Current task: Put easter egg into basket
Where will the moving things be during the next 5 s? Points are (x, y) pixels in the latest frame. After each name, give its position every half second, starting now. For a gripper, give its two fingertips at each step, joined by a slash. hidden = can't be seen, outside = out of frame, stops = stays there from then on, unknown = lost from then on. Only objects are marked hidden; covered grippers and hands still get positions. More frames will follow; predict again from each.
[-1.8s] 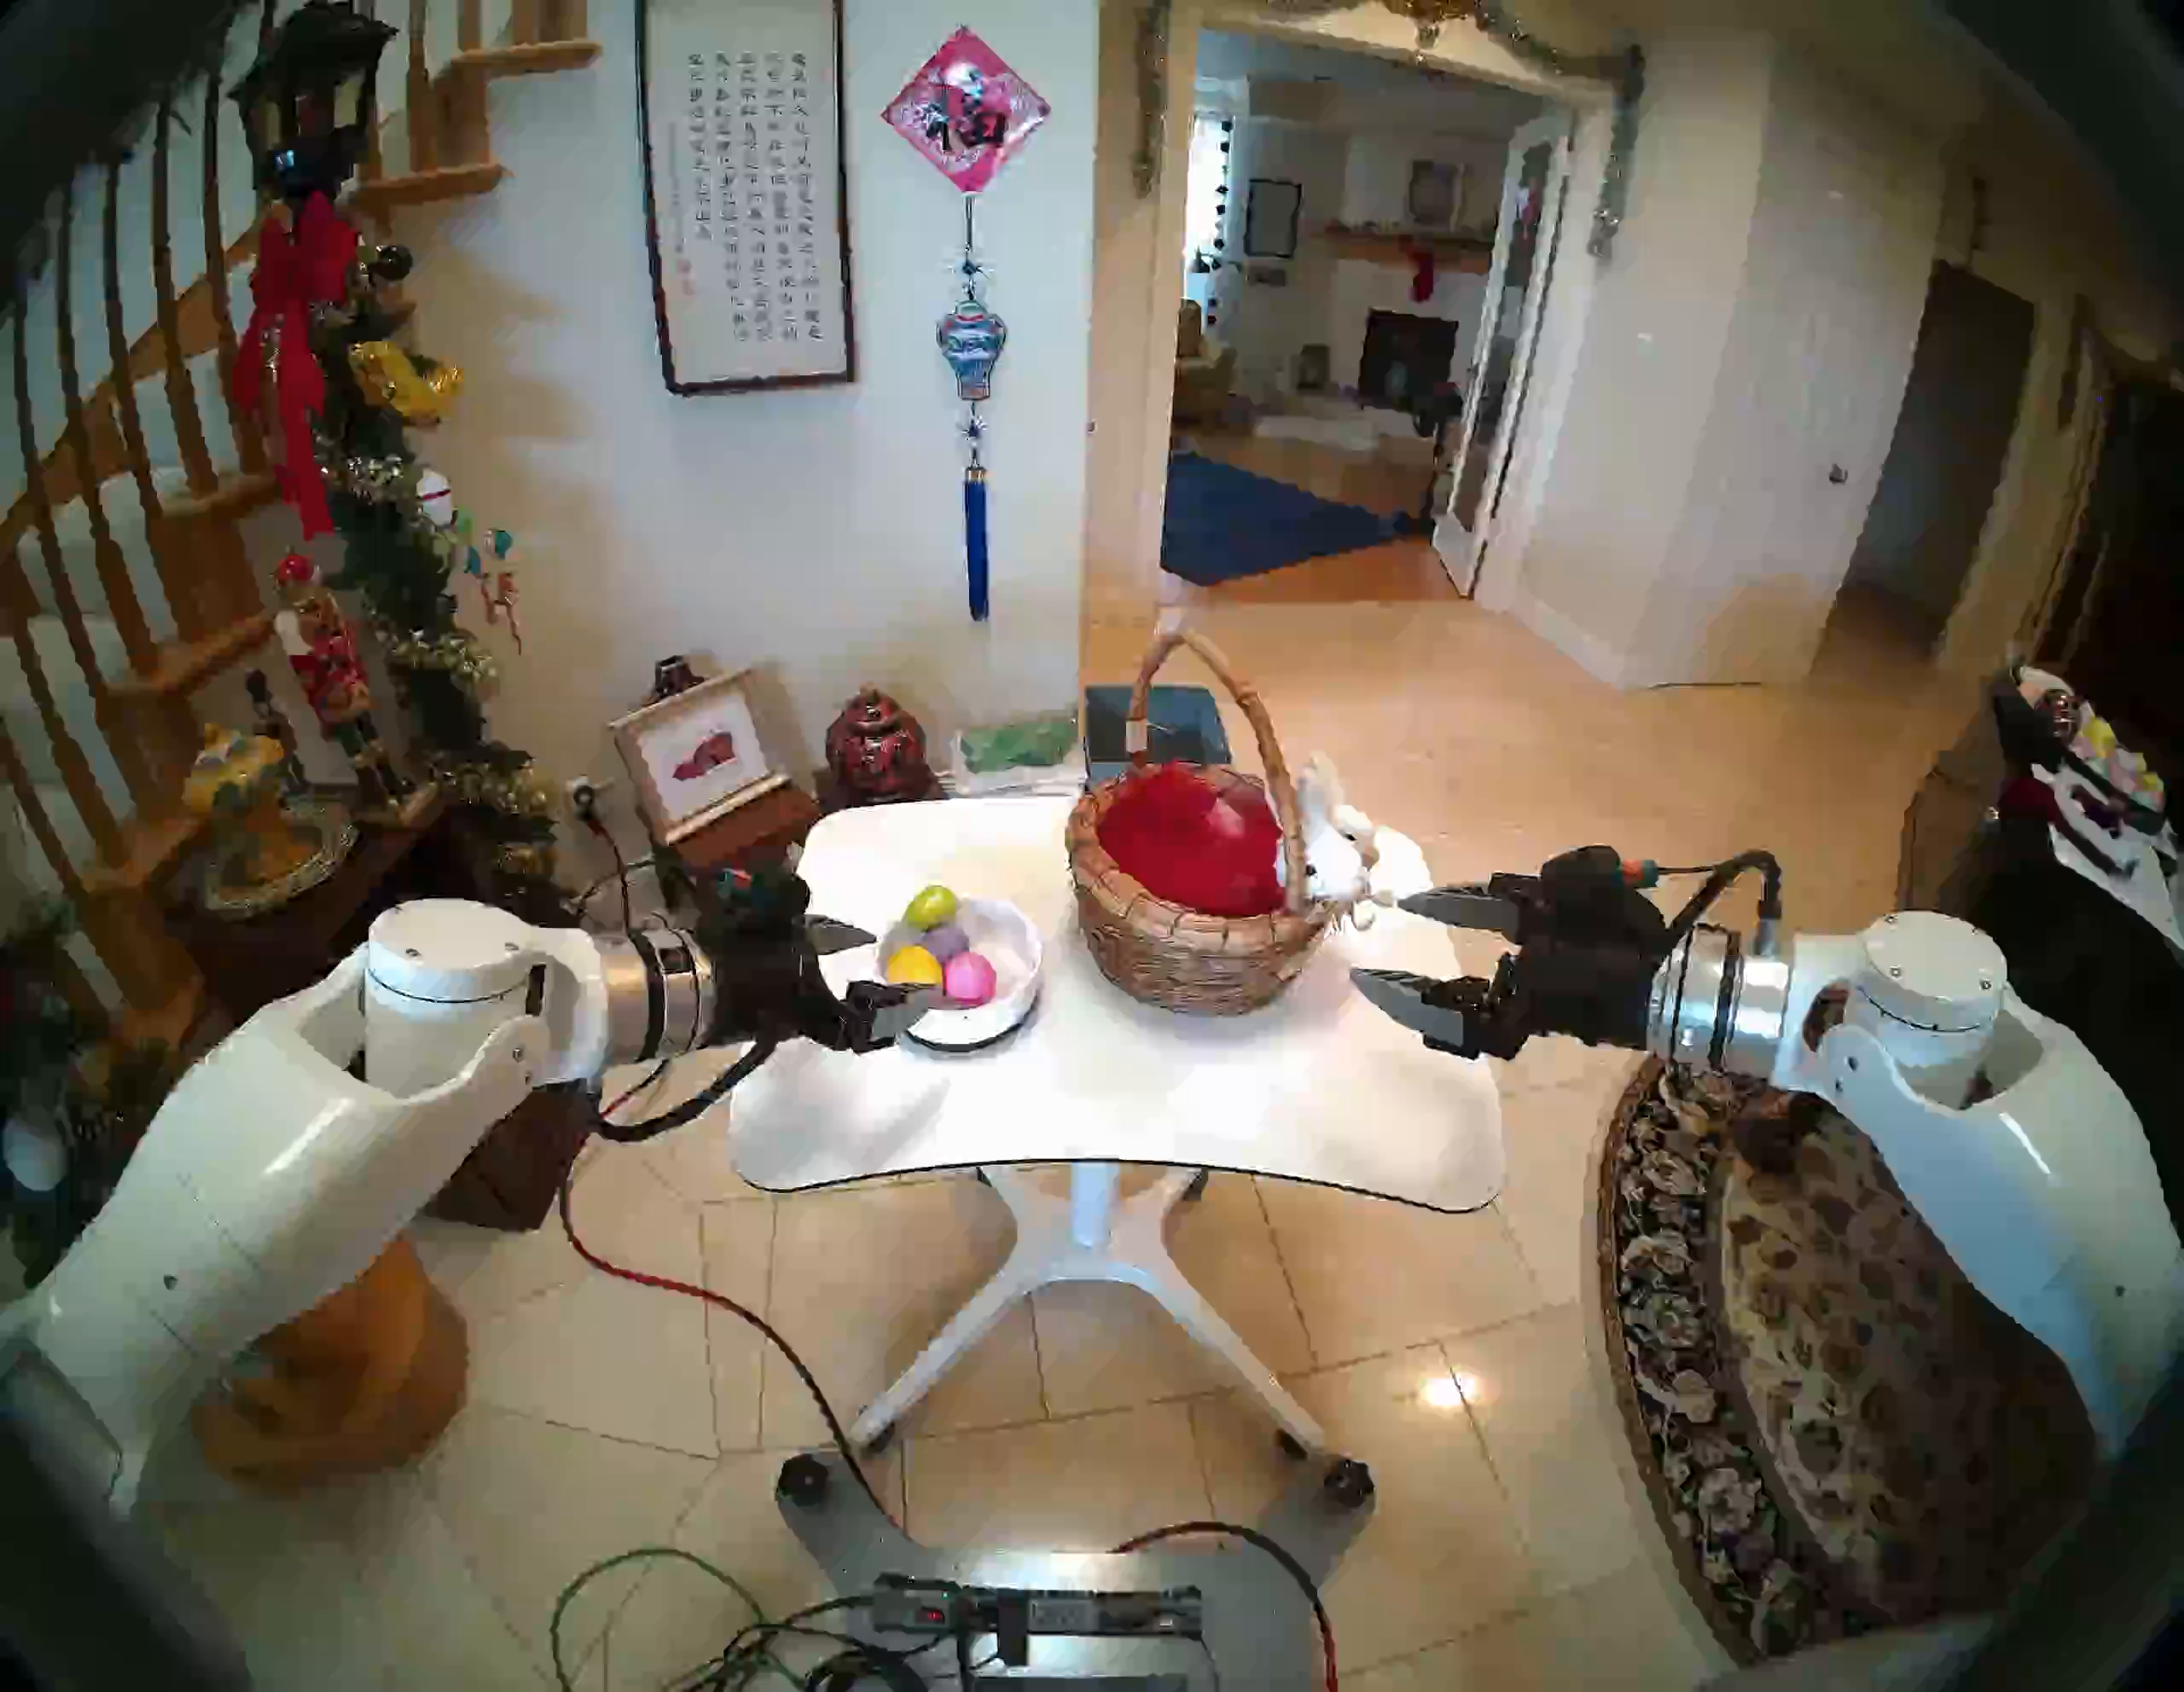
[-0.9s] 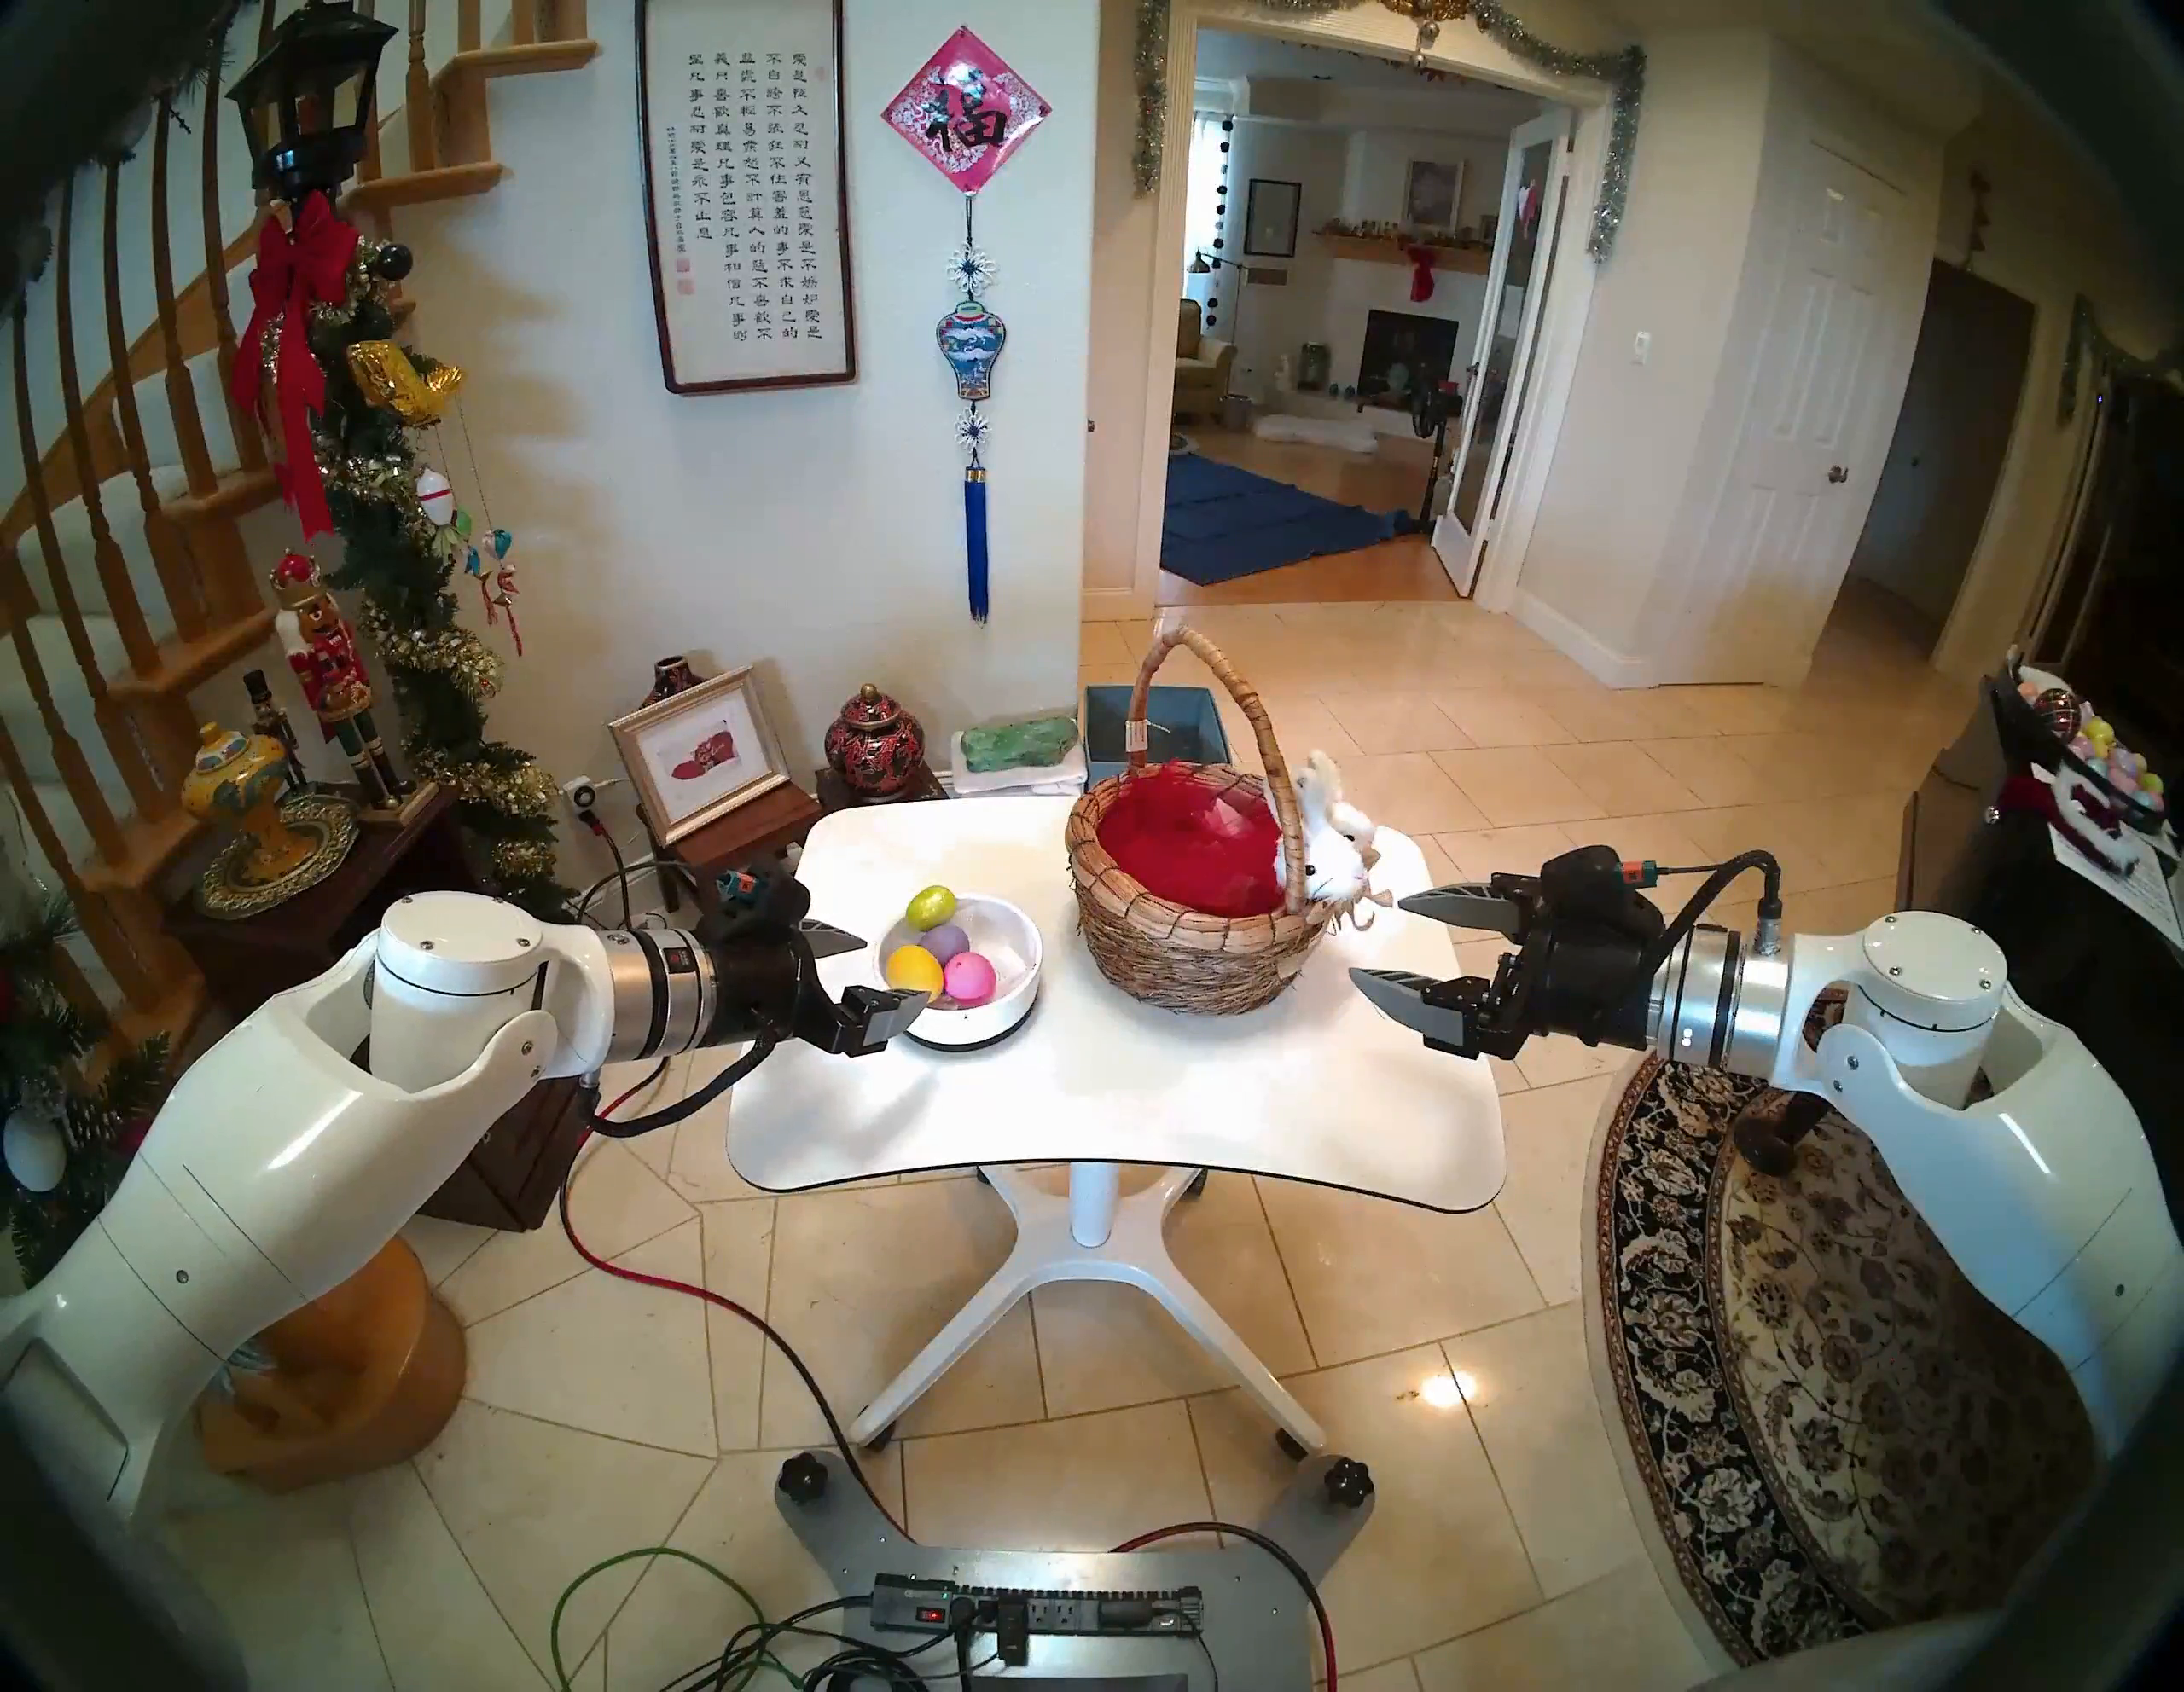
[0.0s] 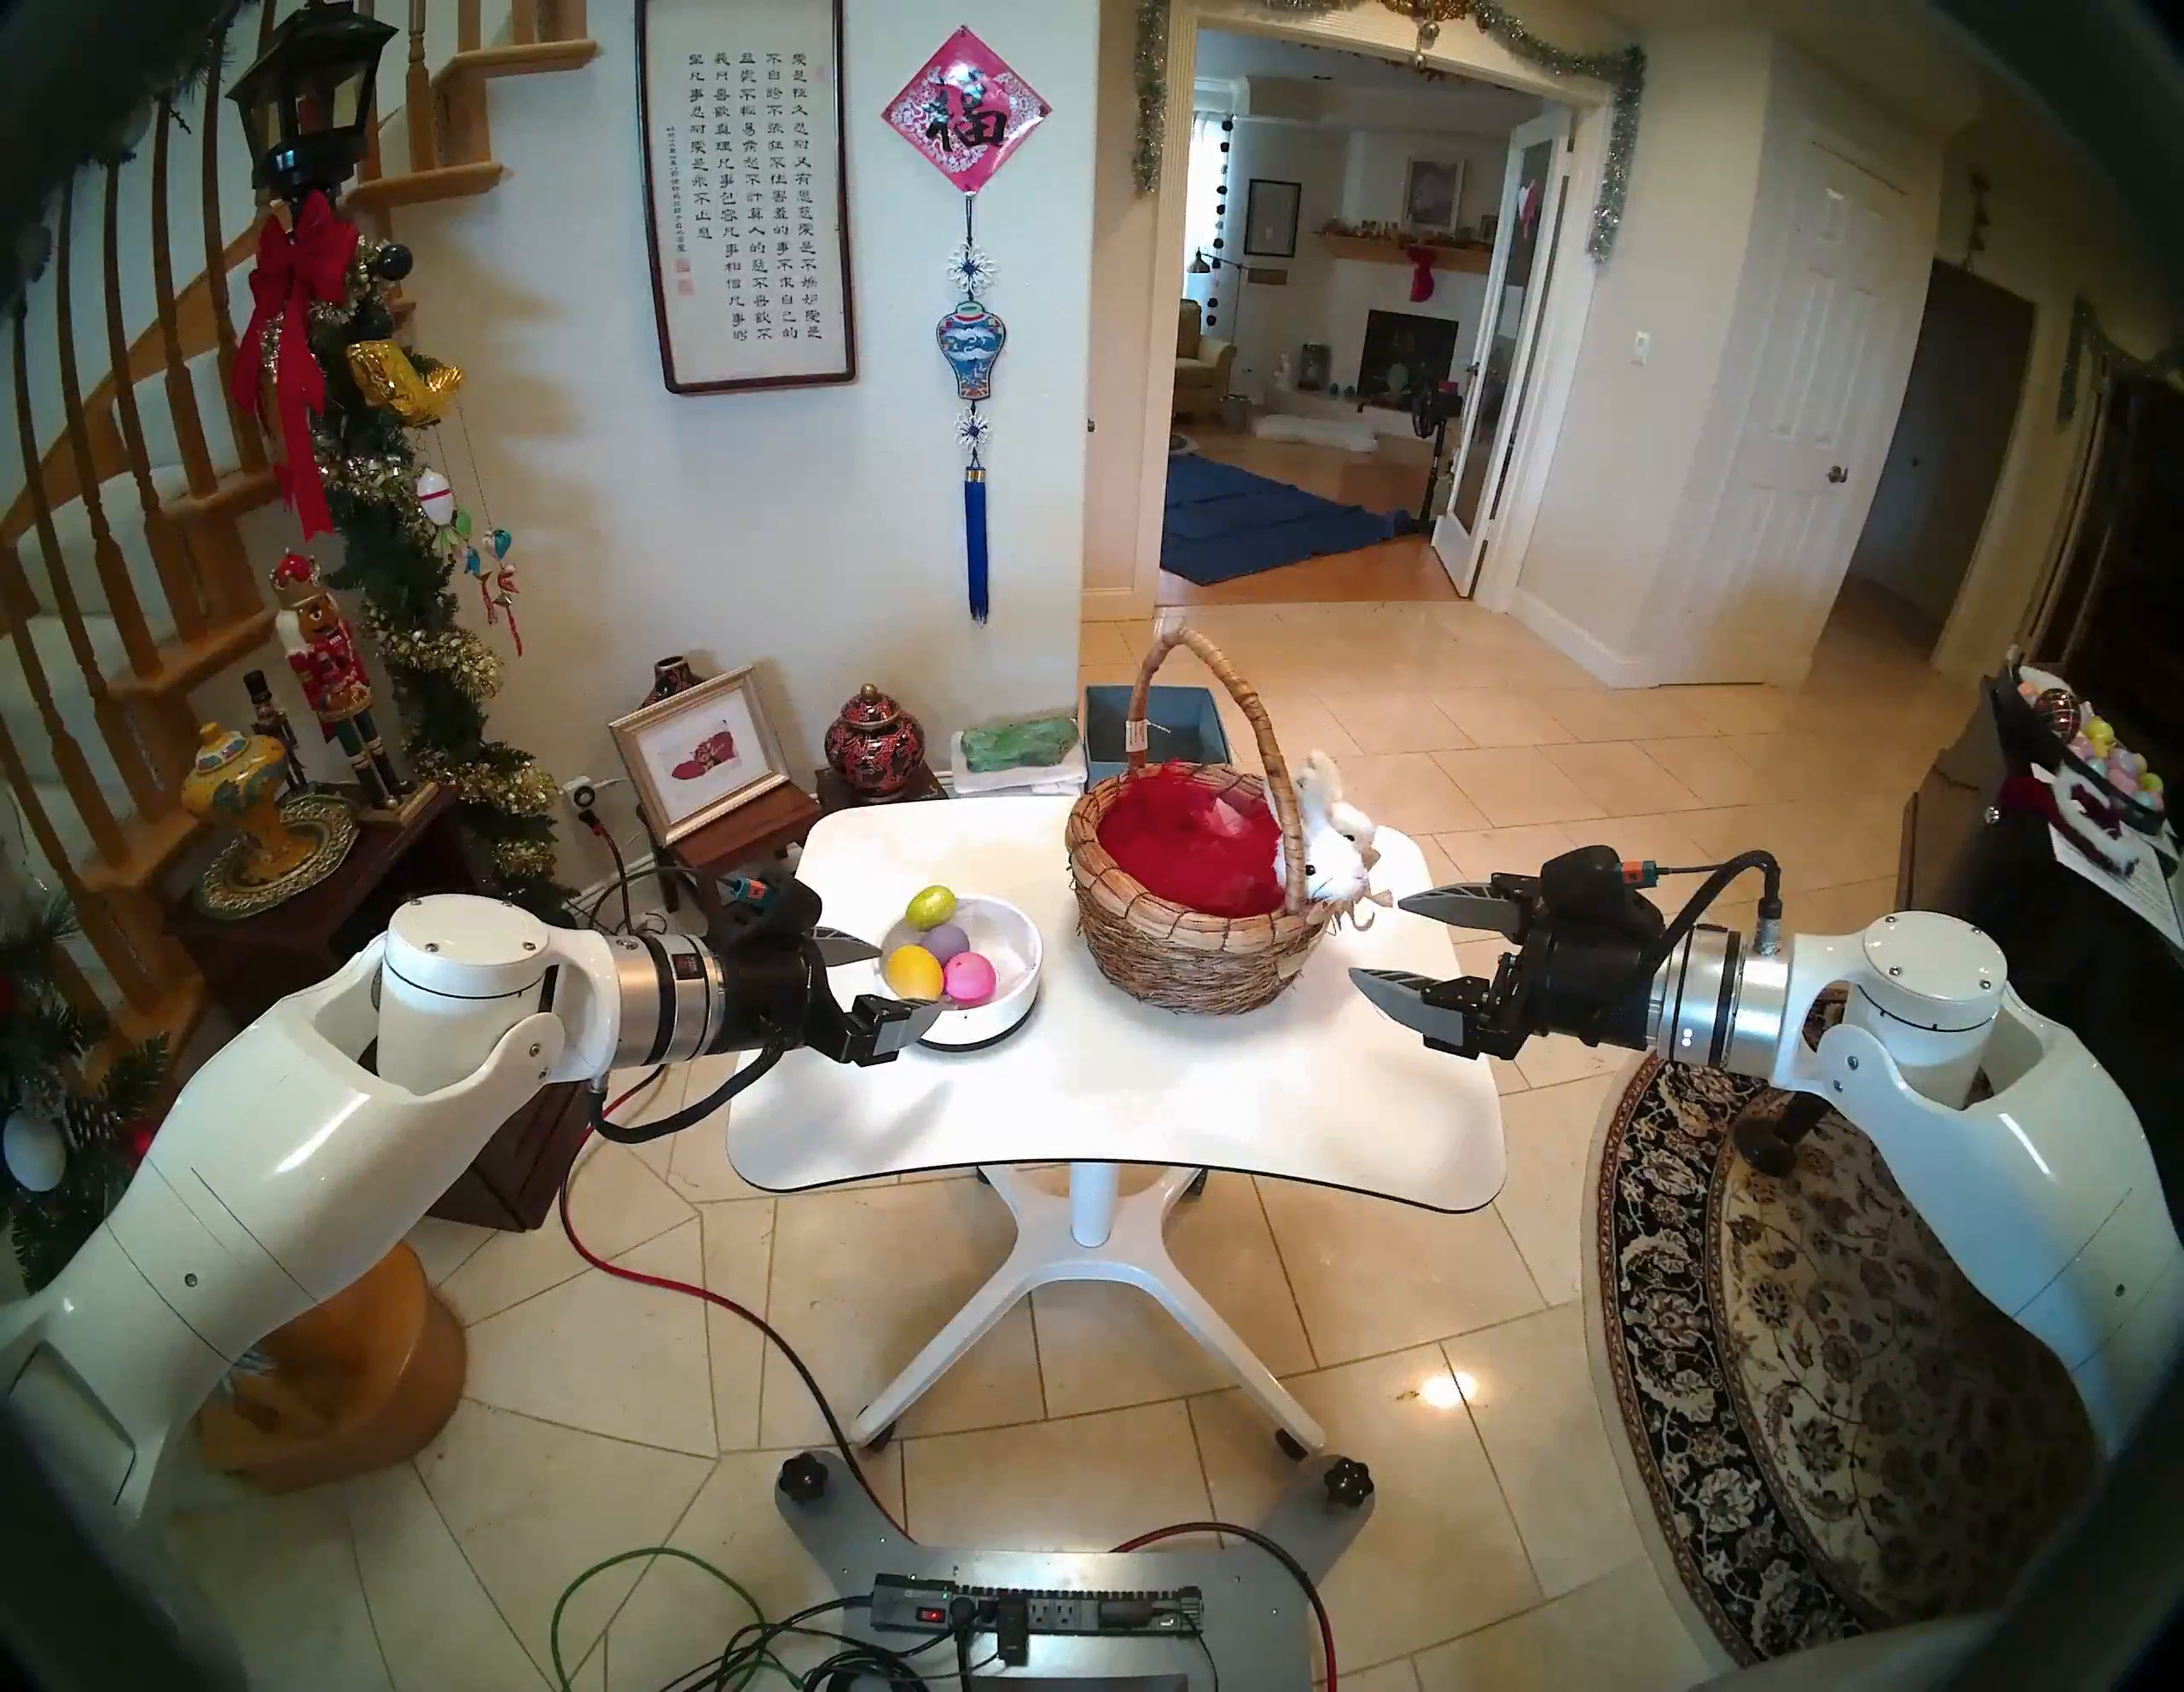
yellow egg: (911, 976) (911, 976) (911, 976) (914, 976) (915, 976) (915, 976) (920, 976) (921, 976) (919, 946) (962, 914) (1007, 863)
robot's left gripper: (838, 949)/(899, 1003) (839, 946)/(900, 1001) (843, 961)/(892, 1004) (845, 955)/(905, 1009) (845, 948)/(907, 1002) (852, 949)/(914, 1003) (856, 950)/(917, 1002) (865, 958)/(907, 993) (857, 931)/(896, 963) (906, 891)/(943, 925) (954, 838)/(994, 869)

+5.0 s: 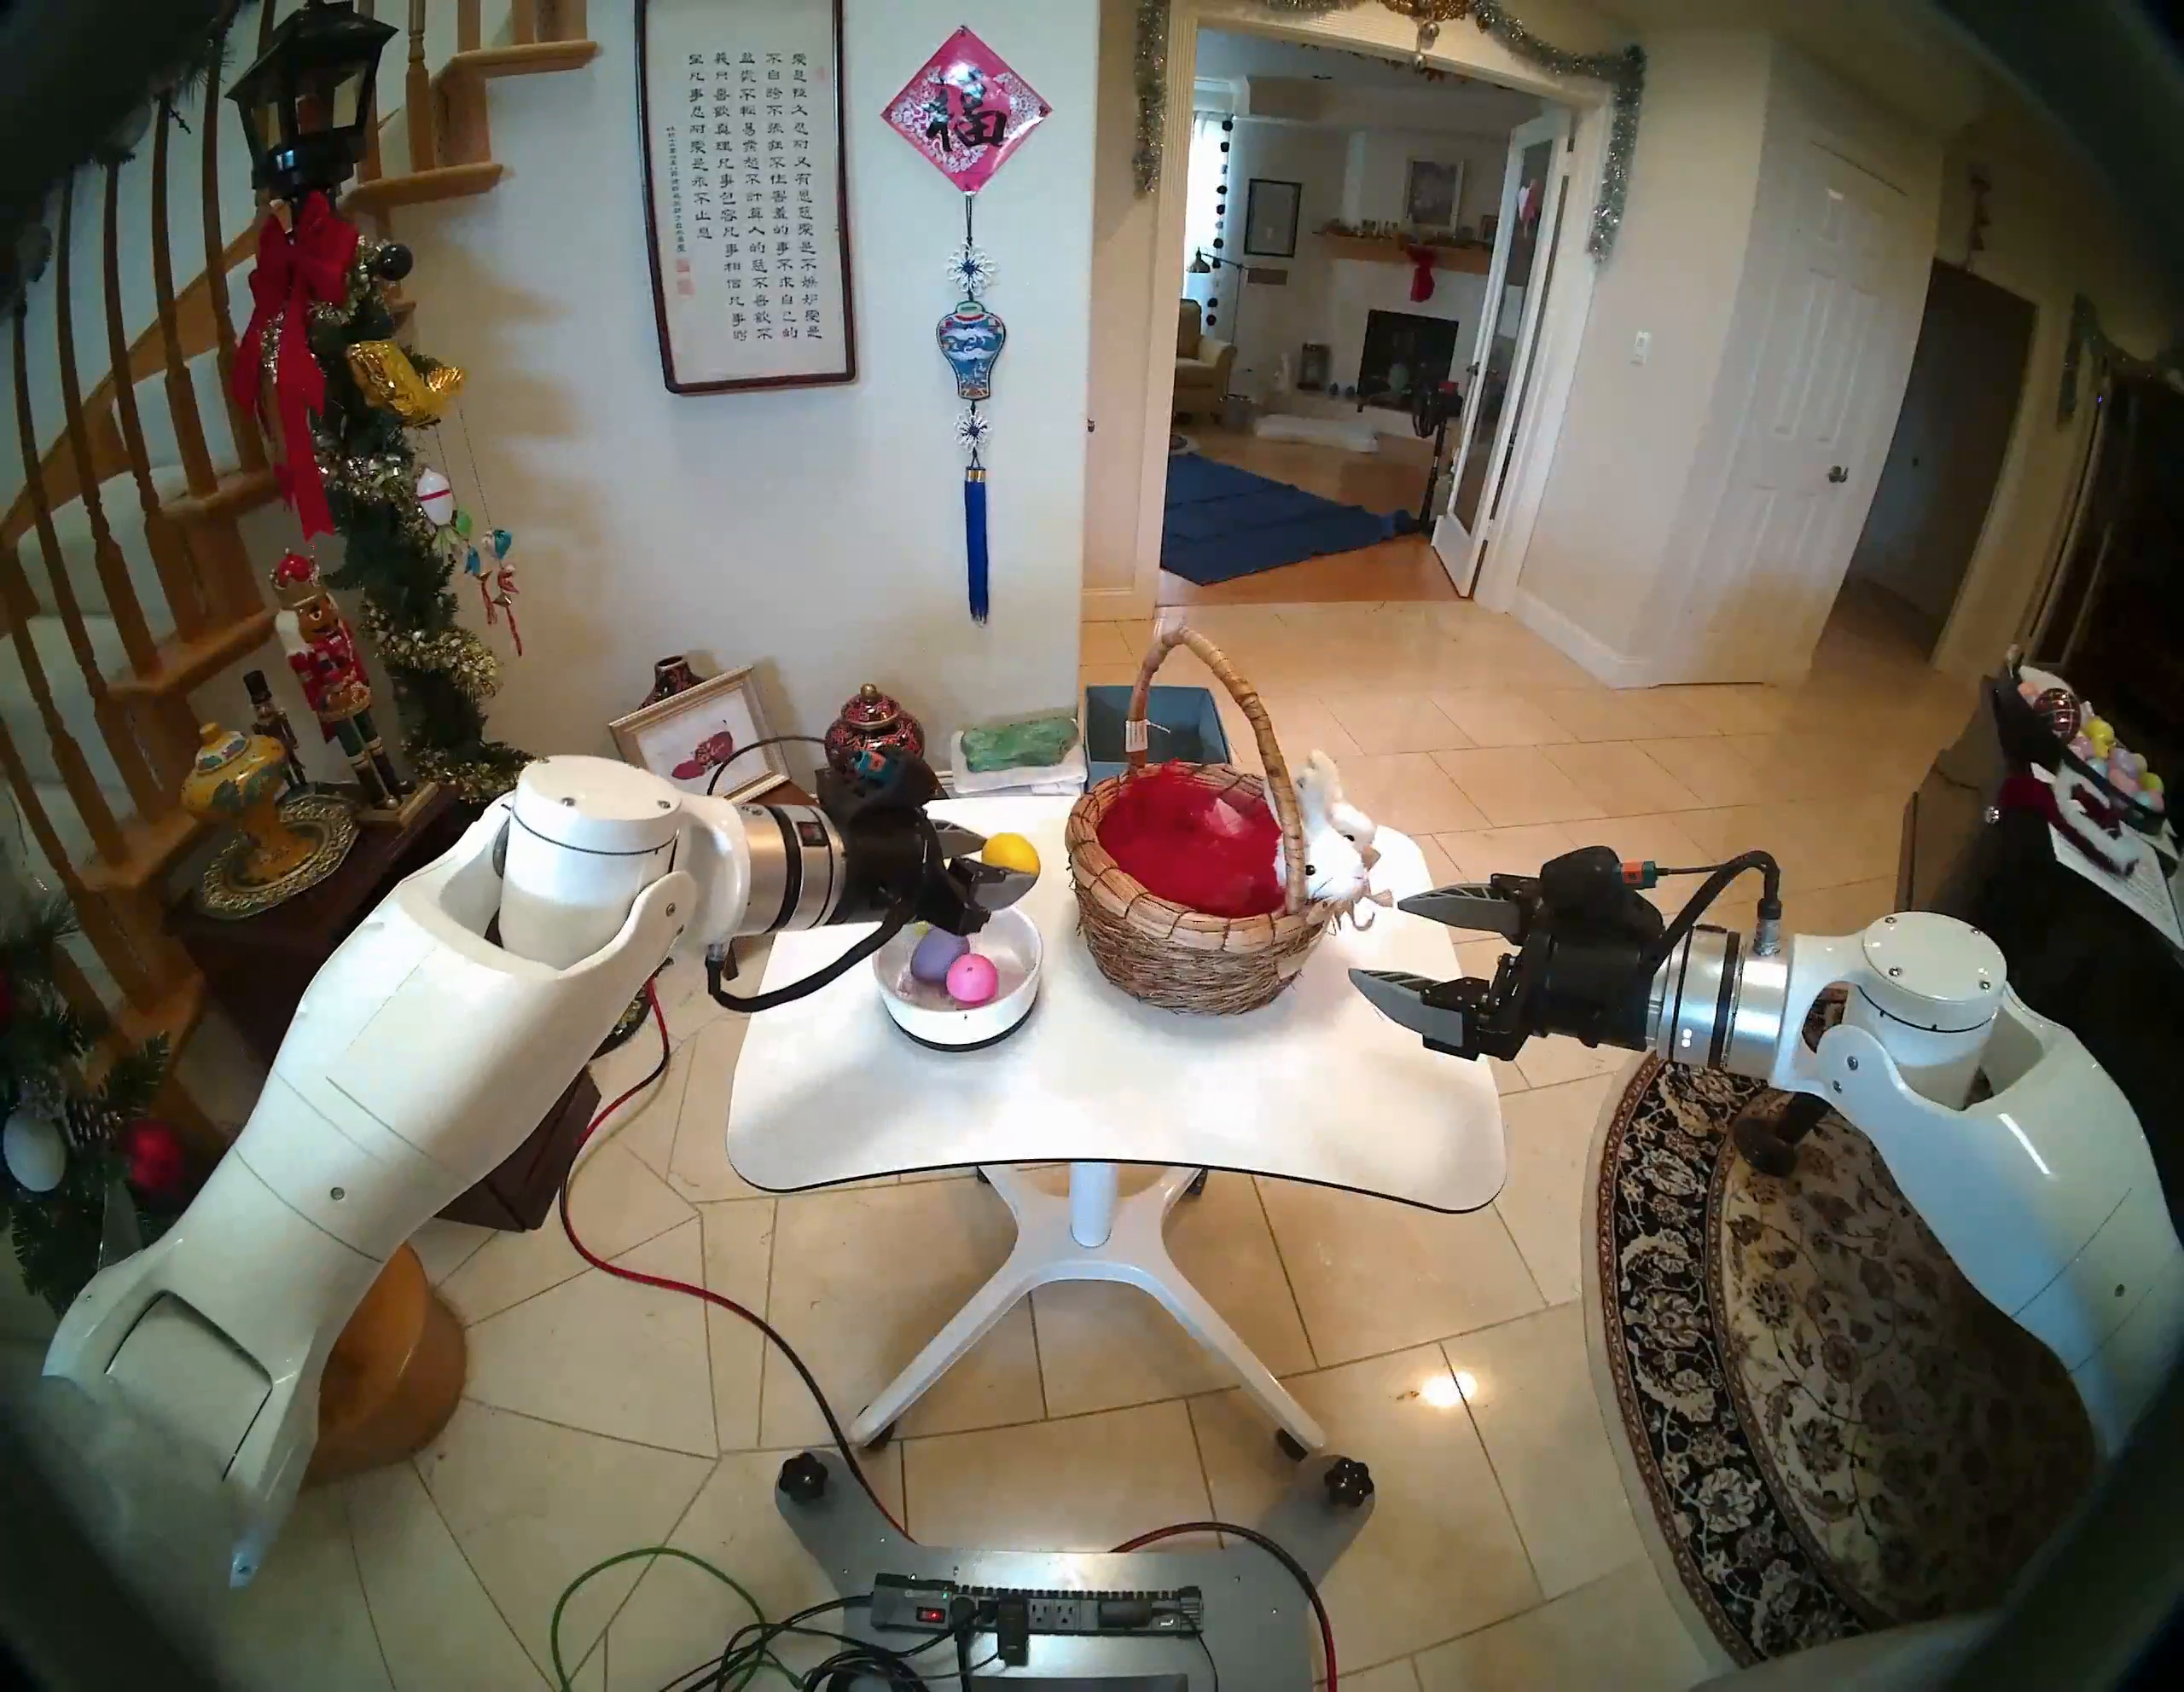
yellow egg: (1007, 863) (1052, 800) (1105, 796) (1146, 793) (1181, 815) (1222, 808) (1211, 846) stops
robot's left gripper: (954, 838)/(994, 869) (998, 770)/(1039, 798) (1057, 778)/(1096, 803) (1098, 758)/(1134, 782) (1134, 785)/(1166, 811) (1177, 779)/(1207, 805) (1175, 773)/(1210, 803) (1172, 761)/(1210, 795) (1101, 741)/(1137, 776) (1022, 717)/(1063, 755) (955, 762)/(996, 805)

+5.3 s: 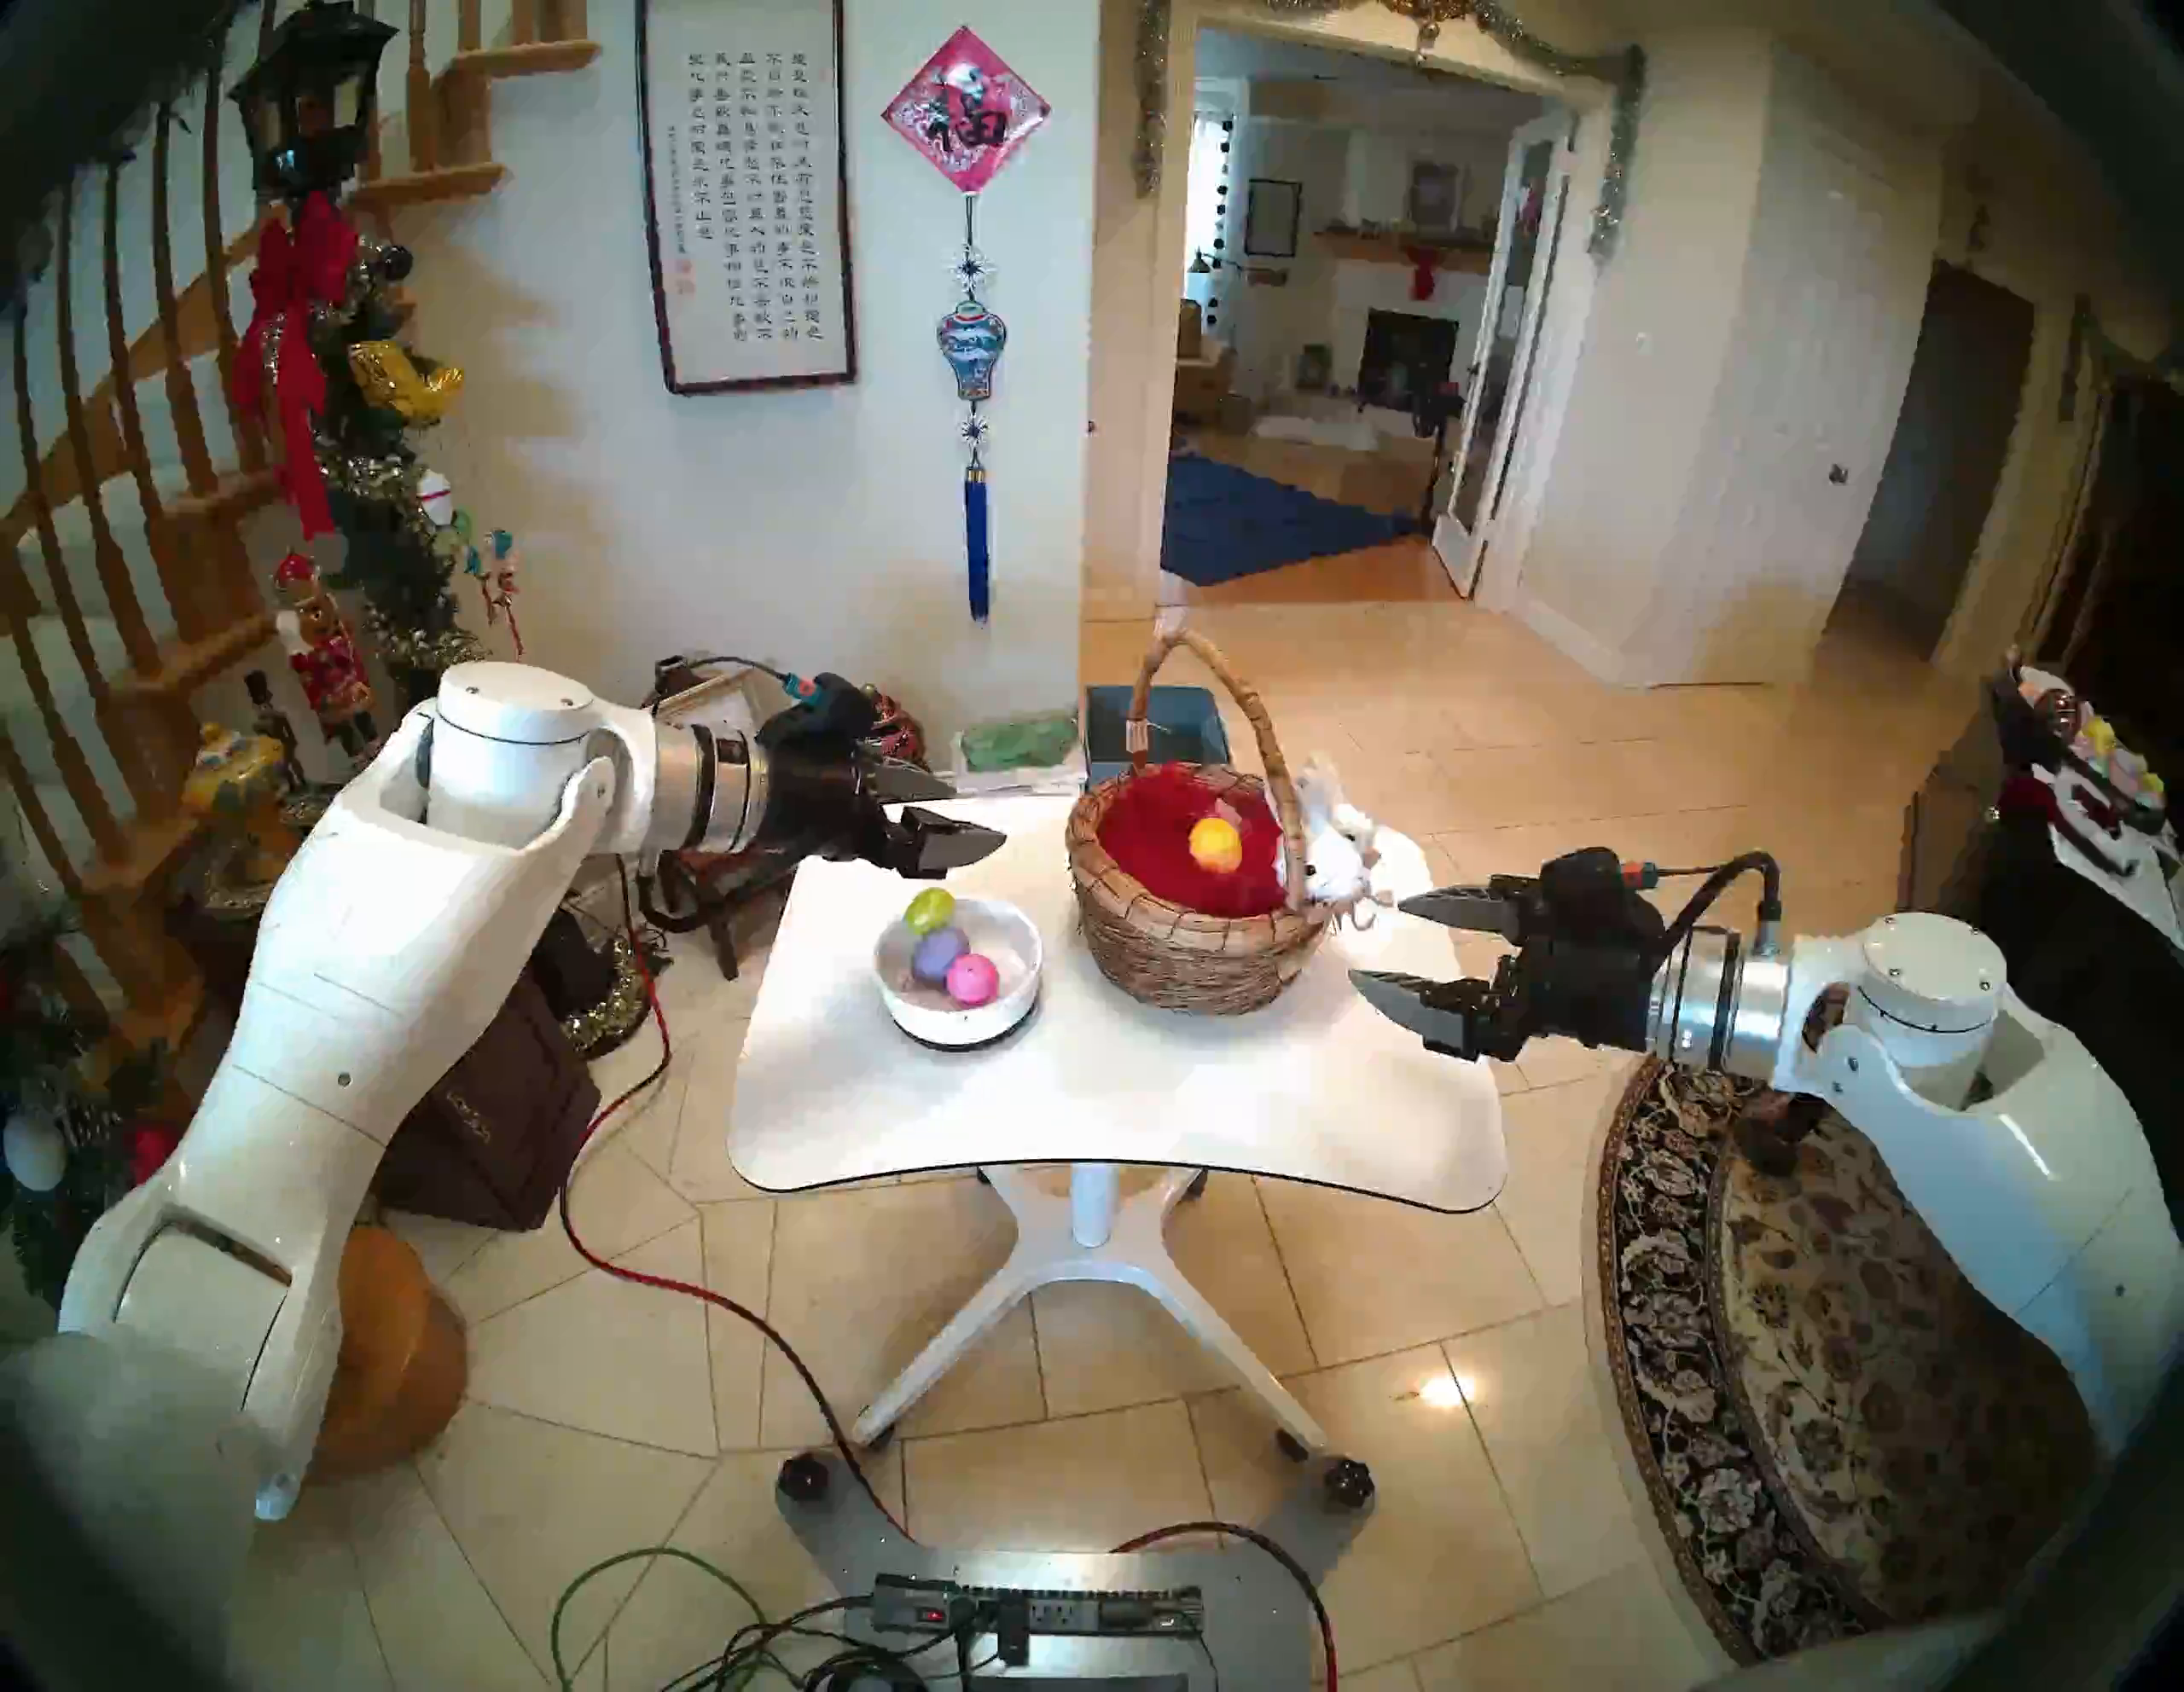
robot's left gripper: (909, 779)/(956, 826) (882, 817)/(935, 866) (878, 853)/(928, 904) (874, 855)/(924, 905) (873, 860)/(923, 907) (873, 861)/(922, 907) (879, 861)/(928, 908) (885, 866)/(927, 906) (883, 870)/(925, 910) (882, 875)/(920, 910) (889, 877)/(911, 897)

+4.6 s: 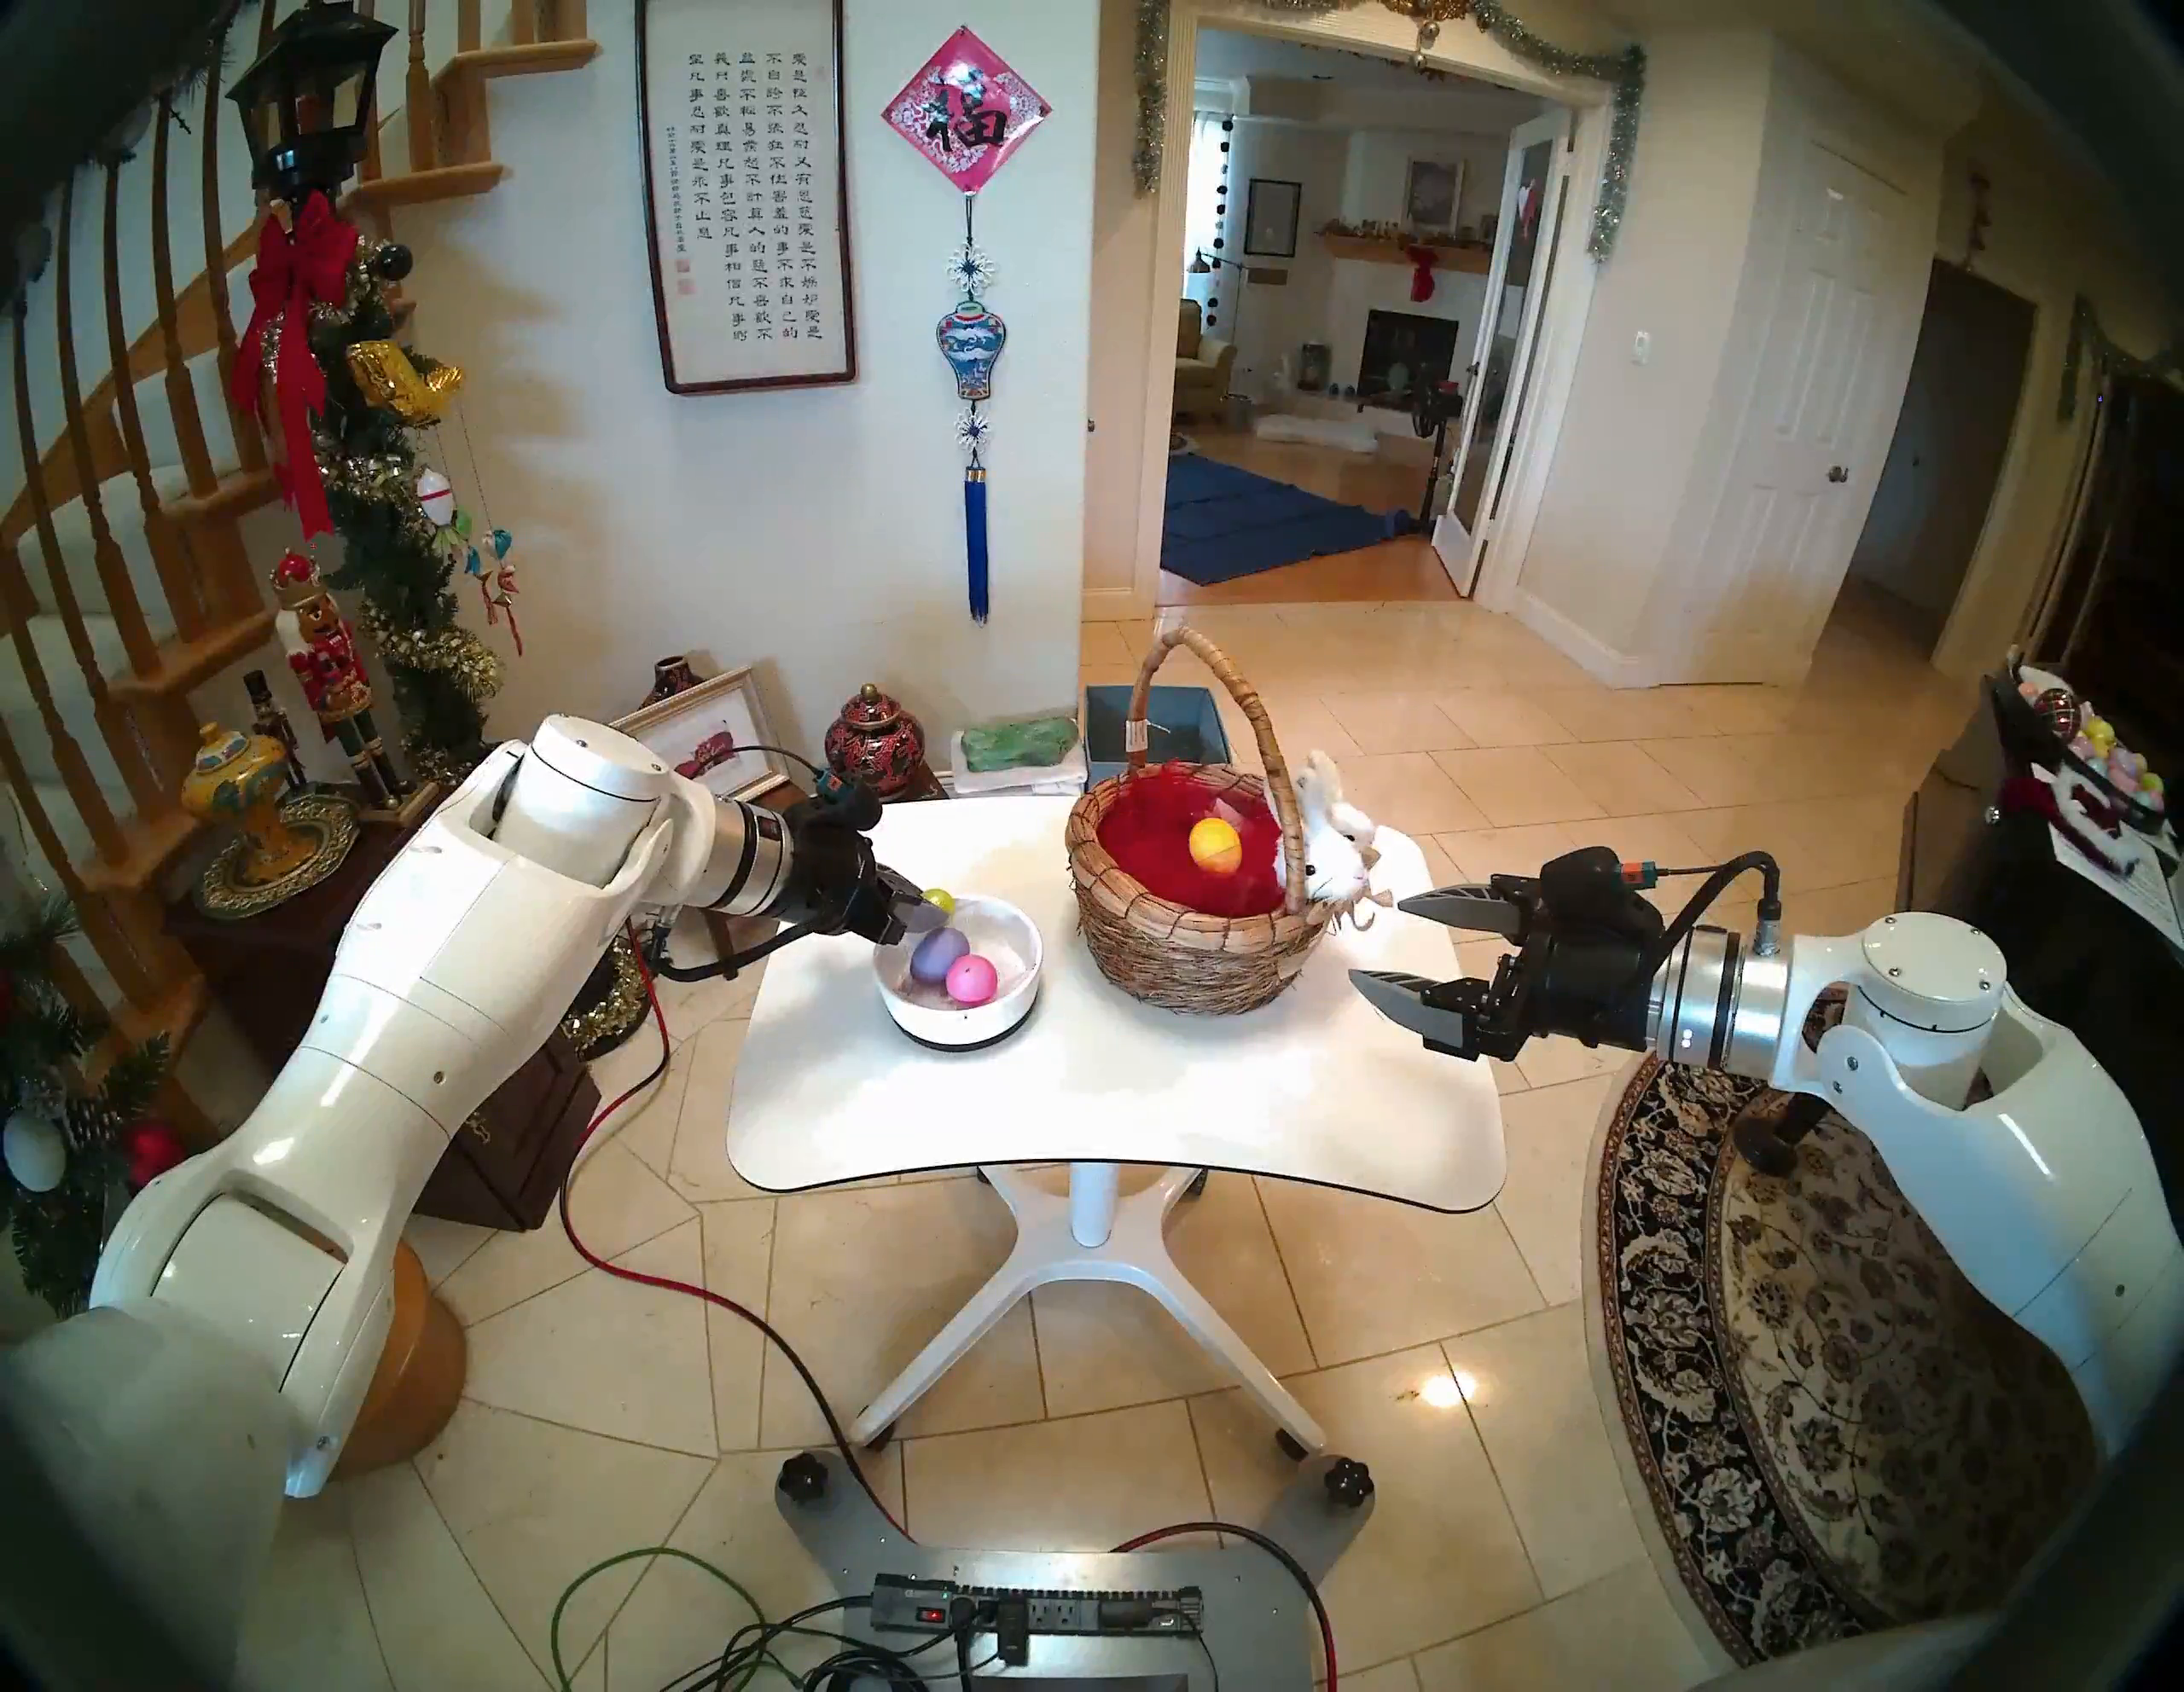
green egg: (928, 911) (936, 884) (987, 850) (1068, 812) (1132, 796) (1160, 798) (1175, 817) (1176, 831) stops
robot's left gripper: (886, 879)/(915, 906) (889, 870)/(911, 889) (932, 810)/(954, 828) (1025, 781)/(1049, 800) (1089, 769)/(1114, 788) (1121, 760)/(1146, 777) (1126, 785)/(1154, 804) (1078, 735)/(1130, 772) (981, 738)/(1029, 779) (887, 824)/(933, 870) (850, 865)/(900, 920)

